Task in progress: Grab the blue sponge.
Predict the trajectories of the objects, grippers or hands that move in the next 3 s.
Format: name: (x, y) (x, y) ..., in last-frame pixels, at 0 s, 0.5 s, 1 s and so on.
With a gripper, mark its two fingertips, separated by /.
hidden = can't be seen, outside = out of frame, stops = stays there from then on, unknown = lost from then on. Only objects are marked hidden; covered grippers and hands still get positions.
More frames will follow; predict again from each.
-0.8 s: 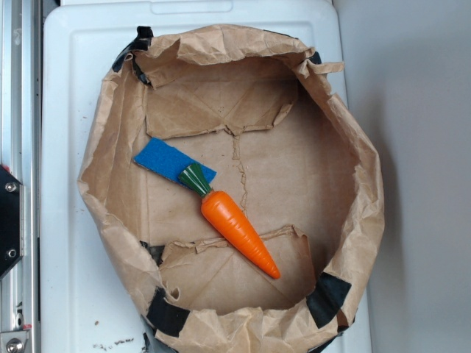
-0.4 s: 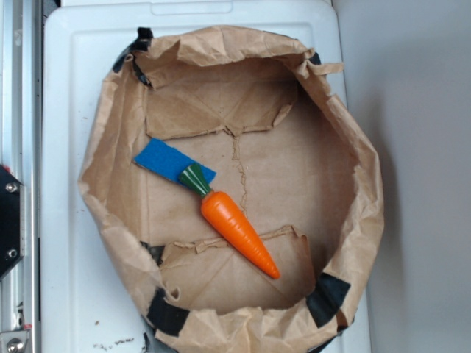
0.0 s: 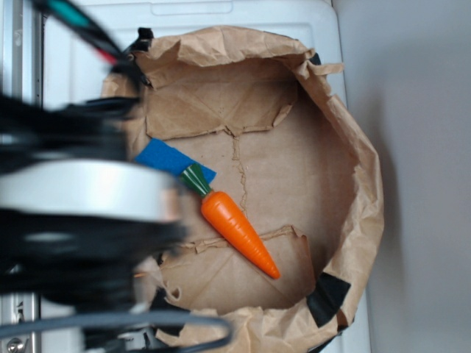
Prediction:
blue sponge: (174, 163) hidden hidden hidden hidden (163, 165) (153, 181)
orange toy carrot: (231, 224) (231, 224) (231, 224) (231, 224) (231, 224) (235, 227) (233, 204)
black robot gripper: (114, 191)/(99, 239) (222, 150)/(203, 202) (208, 147)/(188, 198) (200, 146)/(180, 194) (196, 147)/(175, 190) (177, 152)/(161, 184) (175, 173)/(161, 201)

